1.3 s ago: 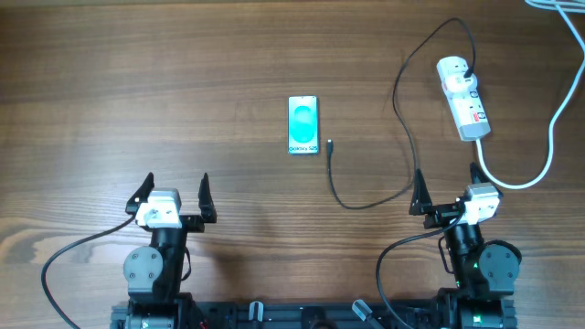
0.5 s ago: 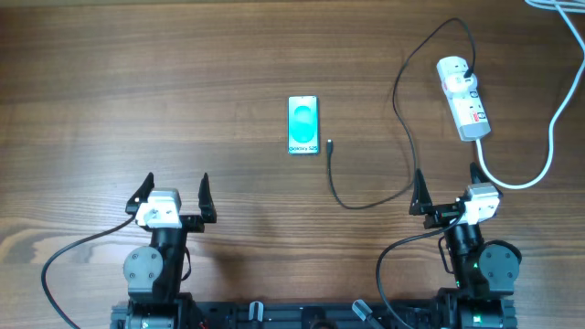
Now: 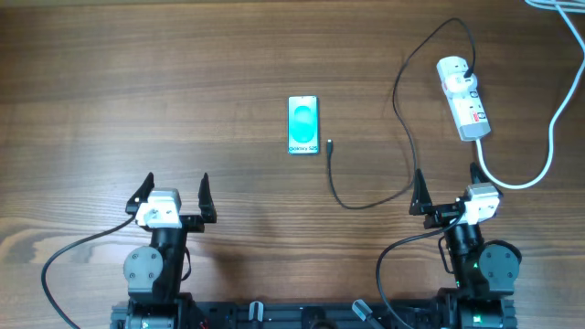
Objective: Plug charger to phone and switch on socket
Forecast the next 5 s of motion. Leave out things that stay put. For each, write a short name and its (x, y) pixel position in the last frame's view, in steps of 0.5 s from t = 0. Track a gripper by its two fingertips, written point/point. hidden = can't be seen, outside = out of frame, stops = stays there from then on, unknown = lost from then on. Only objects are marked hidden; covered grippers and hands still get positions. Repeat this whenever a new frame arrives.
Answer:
robot's left gripper: (154, 175)/(204, 175) (171, 171)/(220, 180) (177, 153)/(227, 181) (251, 81)/(273, 87) (255, 101)/(302, 92) (282, 118)/(325, 117) (283, 115)/(324, 117) (280, 122)/(321, 121) (284, 123)/(324, 121) (284, 127)/(323, 126) (284, 127)/(323, 126)

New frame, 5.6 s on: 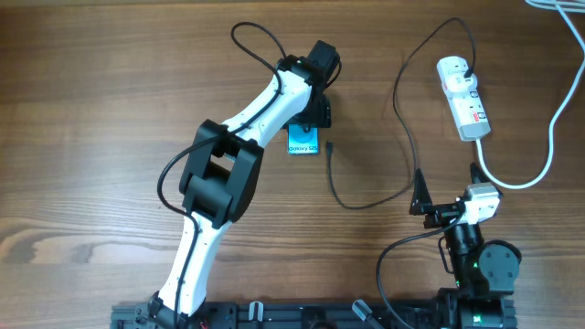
blue-screen smartphone: (303, 125) (302, 127) (300, 130) (300, 131) (299, 132) (299, 131) (296, 124) (292, 121) (298, 145) (300, 160) (299, 160)
robot's left gripper: (288, 124)/(320, 124) (290, 126)/(318, 126) (288, 129)/(316, 129) (283, 133)/(322, 132) (287, 134)/(316, 134) (287, 140)/(315, 140) (287, 133)/(317, 132) (276, 133)/(305, 128) (292, 157)/(321, 156) (281, 154)/(320, 153) (285, 158)/(321, 160)

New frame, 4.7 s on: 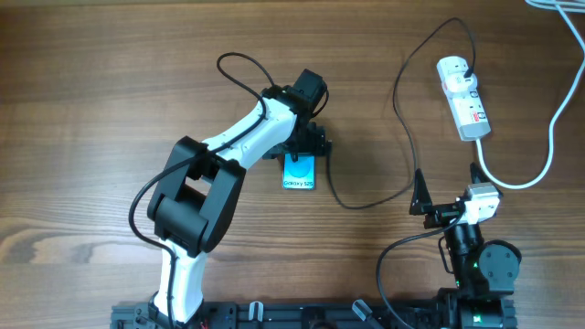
blue-screen smartphone: (299, 160) (299, 160) (299, 160) (297, 159) (293, 157) (292, 155) (296, 147) (294, 122) (290, 108) (286, 96) (286, 93)
robot's left gripper: (279, 154)/(317, 153) (287, 160)/(324, 162) (285, 159)/(319, 160) (285, 160)/(317, 160) (283, 165)/(309, 166) (274, 150)/(301, 148) (287, 156)/(312, 146) (286, 121)/(295, 98) (289, 111)/(289, 84) (287, 105)/(287, 77) (286, 106)/(287, 75)
robot's right gripper: (419, 171)/(470, 164) (419, 171)/(470, 164) (419, 171)/(470, 164) (419, 171)/(470, 164) (419, 171)/(470, 164) (419, 171)/(470, 164) (419, 171)/(470, 164) (419, 171)/(470, 164) (411, 173)/(457, 164) (416, 172)/(433, 165) (416, 137)/(458, 149)

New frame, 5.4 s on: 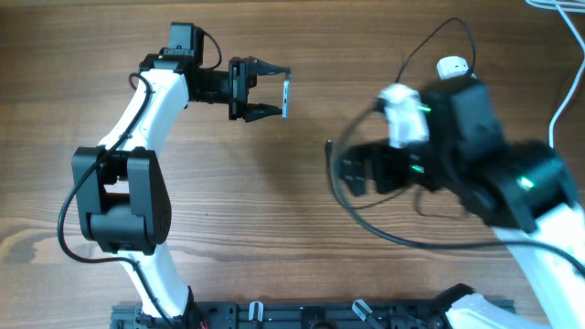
robot's left gripper: (286, 106)/(287, 75) (286, 108)/(288, 78) (288, 110)/(291, 80) (288, 110)/(292, 80) (288, 110)/(292, 80) (288, 110)/(292, 80) (290, 114)/(294, 79) (290, 115)/(294, 77) (291, 104)/(293, 84) (291, 95)/(292, 90) (292, 85)/(292, 85)
robot's right gripper: (332, 163)/(379, 150) (272, 120)/(318, 114) (265, 107)/(310, 107) (275, 94)/(305, 95) (279, 95)/(302, 95) (287, 94)/(294, 94) (301, 94)/(302, 94) (304, 102)/(304, 103) (297, 94)/(297, 95) (297, 90)/(297, 94) (299, 51)/(325, 99)

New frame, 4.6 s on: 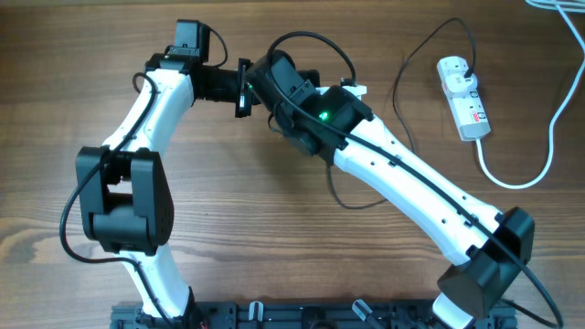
blue-screen smartphone: hidden hidden hidden (194, 96) (193, 98) (193, 99) (193, 99) (208, 91) (247, 73) (287, 55) (293, 52)
black charger cable plug: hidden hidden hidden (329, 147) hidden hidden hidden hidden hidden (303, 116) (302, 113)
robot's left gripper: (292, 92)/(292, 92) (292, 80)/(292, 80) (278, 78)/(278, 78) (194, 95)/(194, 95) (193, 98)/(193, 98) (193, 99)/(193, 99) (193, 99)/(193, 99) (201, 94)/(201, 94) (265, 52)/(265, 52) (292, 55)/(292, 55) (291, 54)/(292, 54)
robot's right gripper: (298, 88)/(298, 93) (310, 45)/(350, 86) (363, 124)/(414, 130) (332, 159)/(360, 159) (324, 161)/(340, 162) (328, 157)/(338, 158) (329, 156)/(335, 157) (331, 156)/(331, 156) (312, 134)/(313, 134) (305, 134)/(305, 134) (303, 129)/(303, 129)

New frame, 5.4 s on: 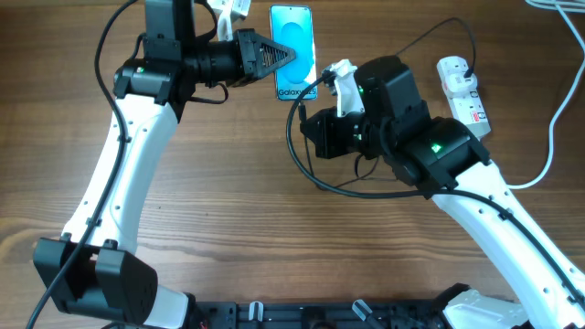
blue-screen smartphone: (293, 53) (297, 54) (297, 54) (293, 51) (288, 63) (283, 88) (313, 120) (317, 124) stops
black charger cable plug: (303, 111) (299, 111) (301, 111) (299, 107) (293, 115) (289, 135) (312, 160) (316, 163) stops
robot's left gripper: (291, 56)/(292, 55) (295, 57)/(295, 57) (295, 57)/(295, 57) (293, 56)/(293, 56) (293, 59)/(293, 59) (276, 94)/(277, 94) (316, 122)/(317, 122) (316, 126)/(318, 125) (300, 131)/(310, 128) (261, 119)/(299, 110) (231, 93)/(272, 80)
robot's right gripper: (303, 126)/(304, 126) (300, 128)/(301, 128) (304, 125)/(304, 125) (300, 119)/(301, 119) (293, 108)/(314, 105) (324, 111)/(359, 113) (348, 115)/(384, 120) (349, 120)/(386, 125) (350, 126)/(388, 132) (363, 133)/(405, 143) (462, 68)/(506, 92)

